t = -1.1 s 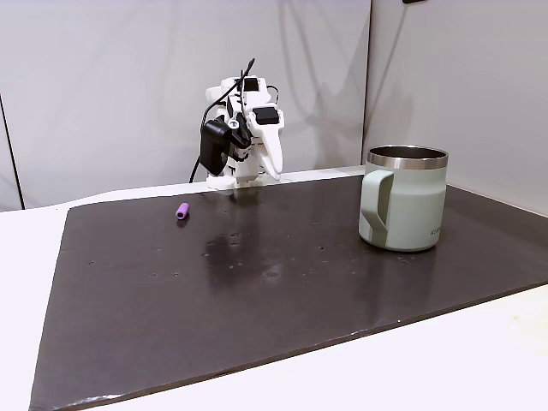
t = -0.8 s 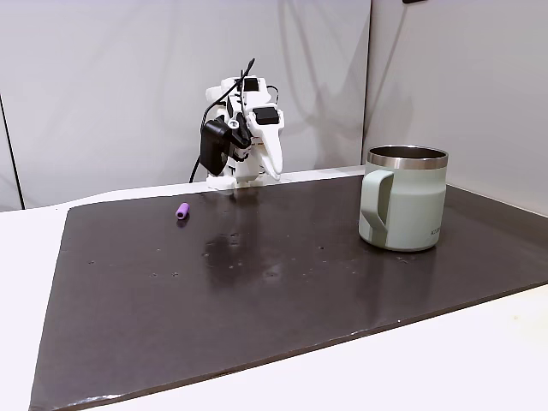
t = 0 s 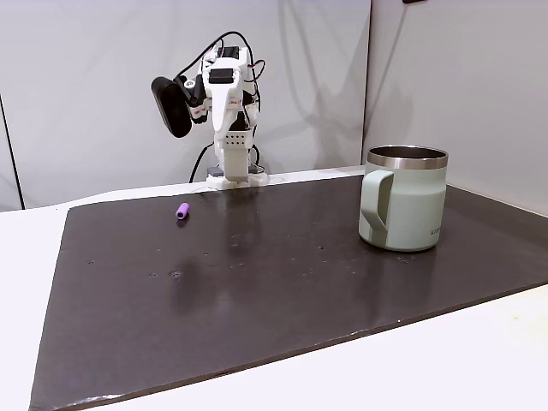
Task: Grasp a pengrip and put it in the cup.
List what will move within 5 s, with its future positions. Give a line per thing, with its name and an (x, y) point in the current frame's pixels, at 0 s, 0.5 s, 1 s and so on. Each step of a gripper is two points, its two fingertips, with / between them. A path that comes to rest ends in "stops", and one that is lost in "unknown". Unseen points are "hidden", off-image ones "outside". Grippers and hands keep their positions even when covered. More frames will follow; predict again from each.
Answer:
purple pen grip: (182, 211) (182, 211) (182, 211) (182, 211) (182, 211) (182, 211) (183, 211) (190, 200) (220, 163) (291, 142) (350, 126)
white robot gripper: (218, 132)/(218, 139) (168, 122)/(175, 127) (153, 147)/(173, 149) (157, 177)/(191, 175) (166, 199)/(203, 190) (171, 213)/(201, 199) (172, 215)/(192, 205) (182, 204)/(195, 197) (212, 167)/(222, 162) (287, 146)/(290, 141) (349, 130)/(346, 127)

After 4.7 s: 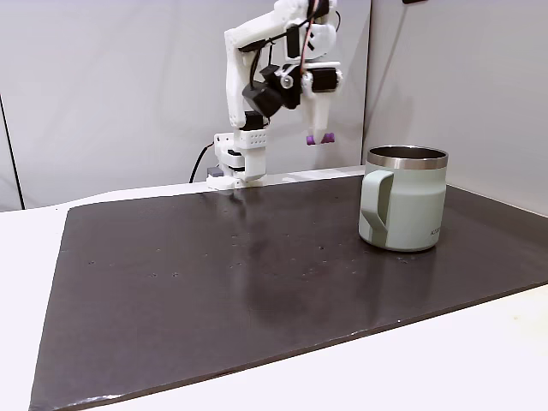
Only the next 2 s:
purple pen grip: (320, 139) (365, 120) (410, 101) (418, 105) hidden
white robot gripper: (318, 143)/(319, 138) (365, 123)/(361, 122) (412, 104)/(402, 105) (417, 108)/(408, 112) (422, 114)/(400, 129)

